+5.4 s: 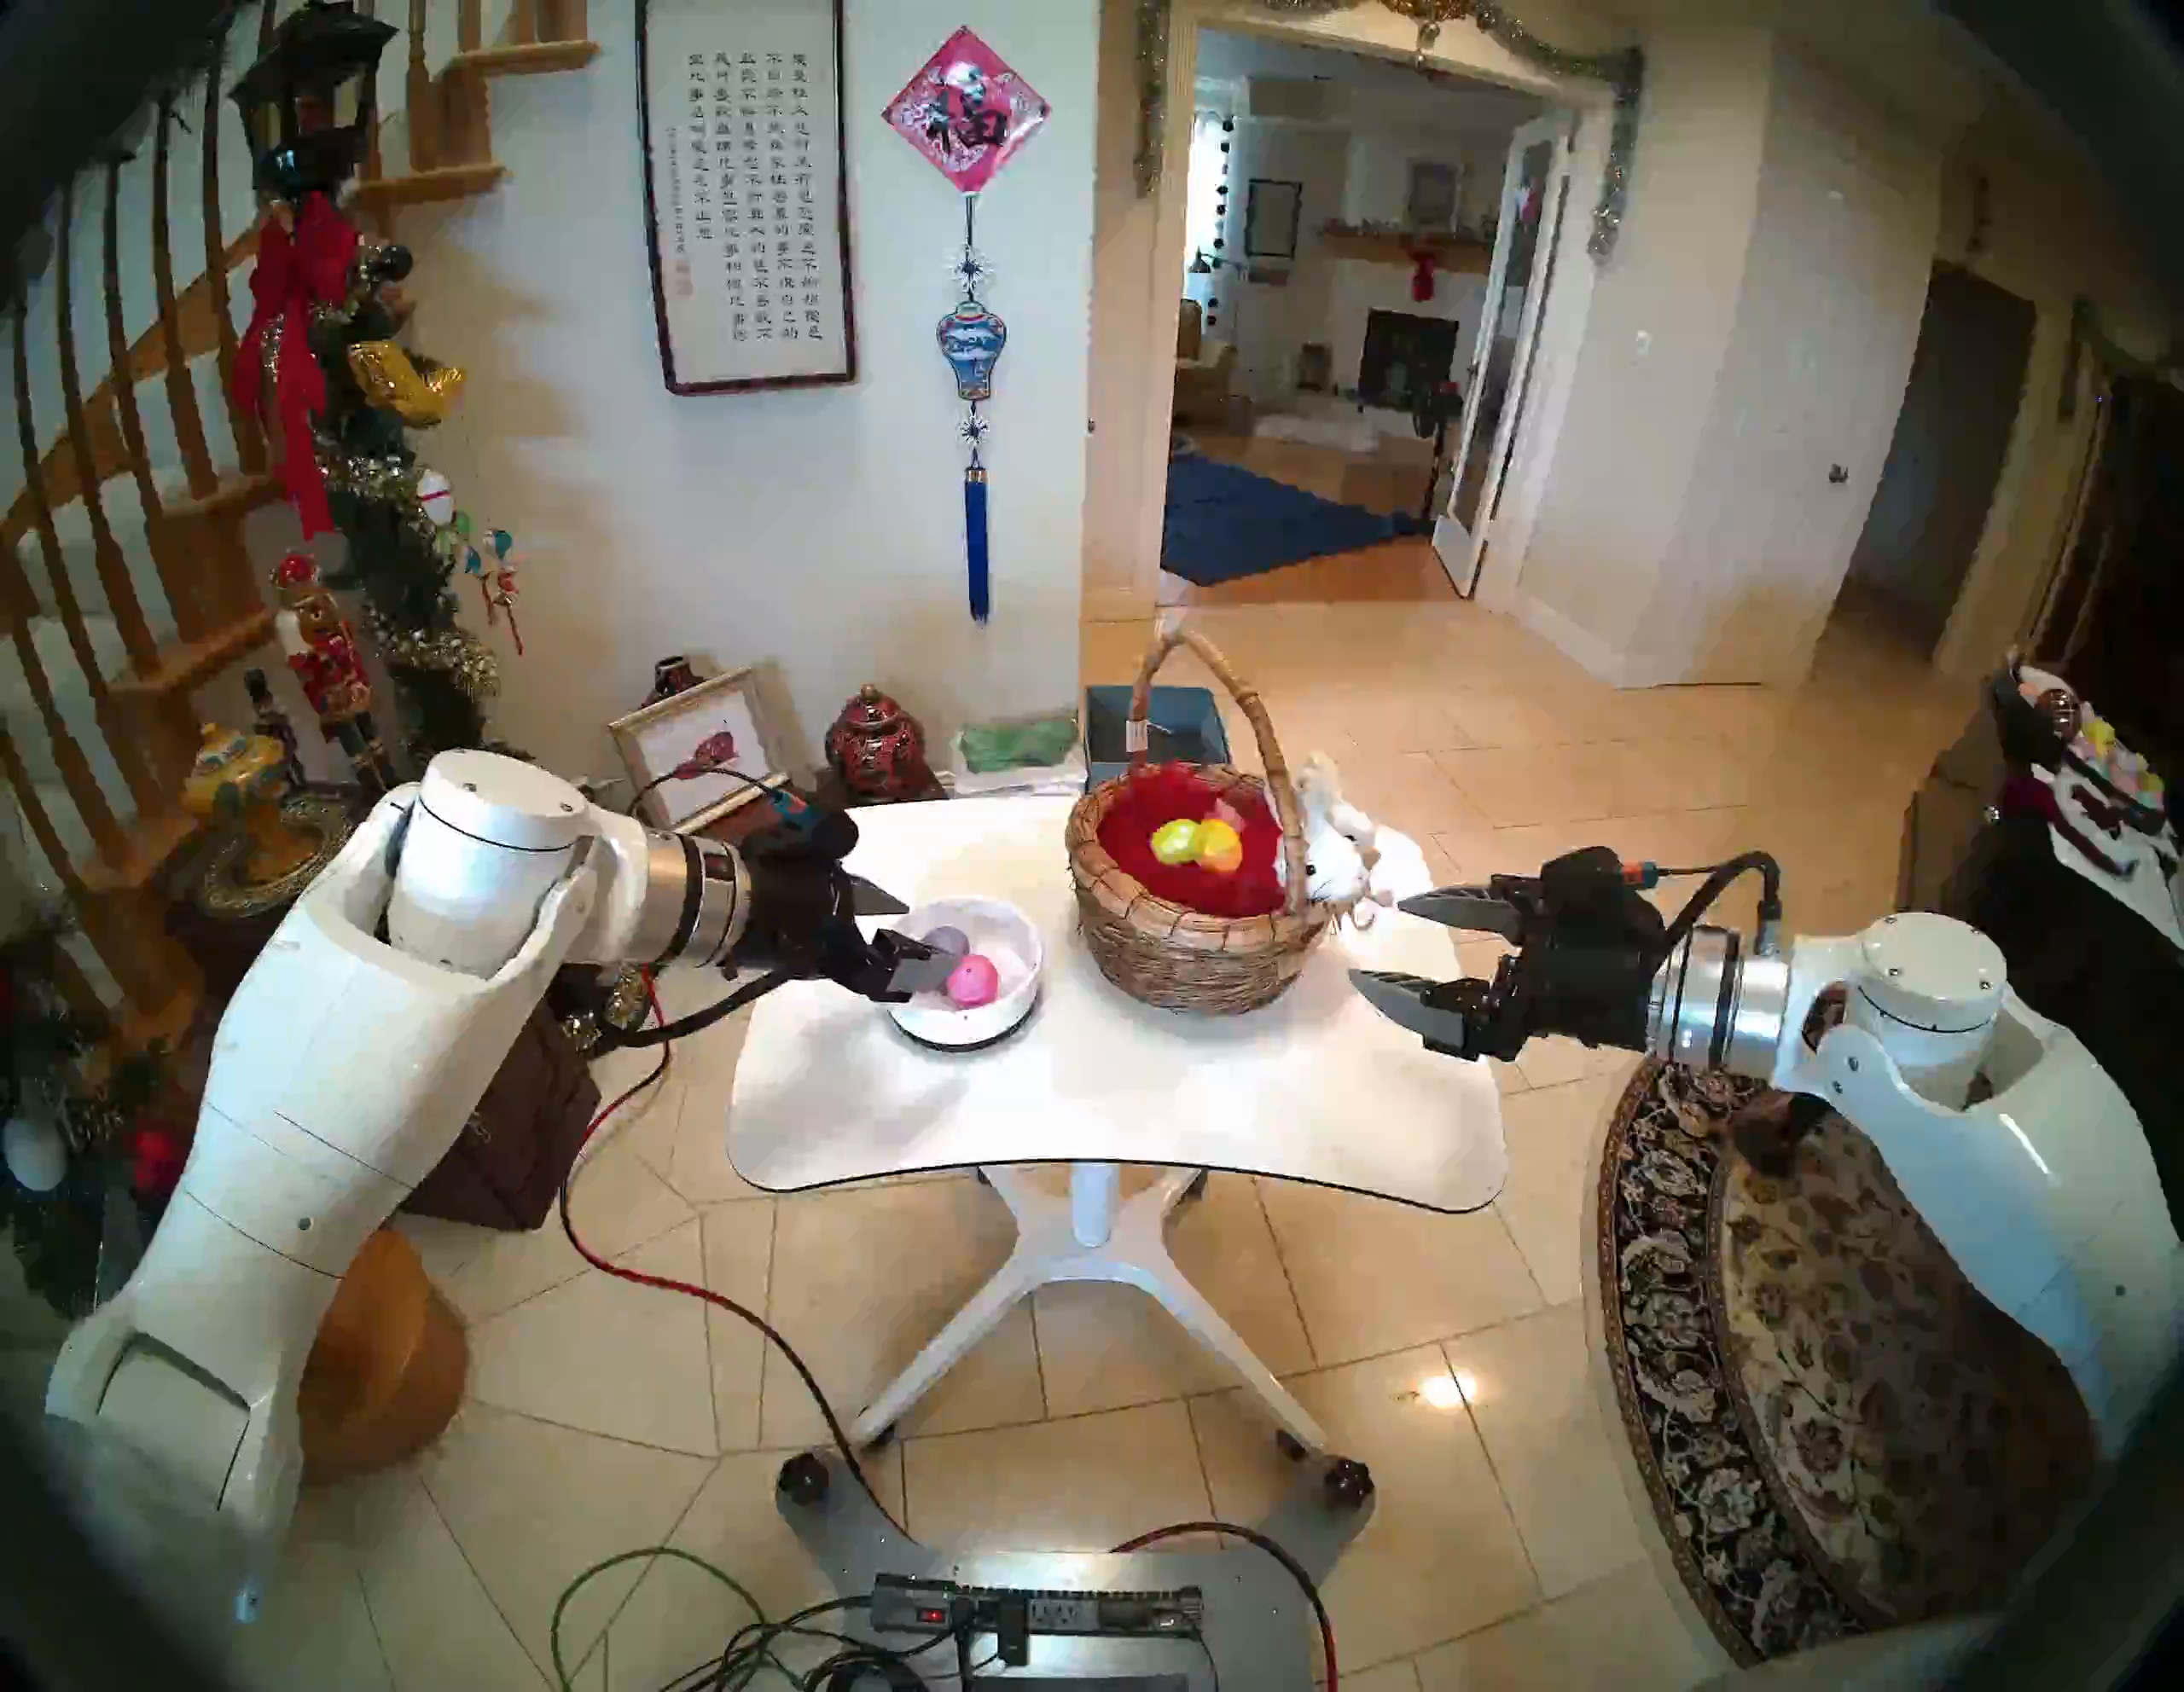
robot's left gripper: (864, 896)/(918, 950) (900, 912)/(957, 963) (897, 924)/(959, 974) (906, 933)/(965, 979) (912, 930)/(973, 976) (922, 931)/(983, 977) (919, 930)/(979, 973) (917, 930)/(971, 970) (920, 939)/(973, 981) stops

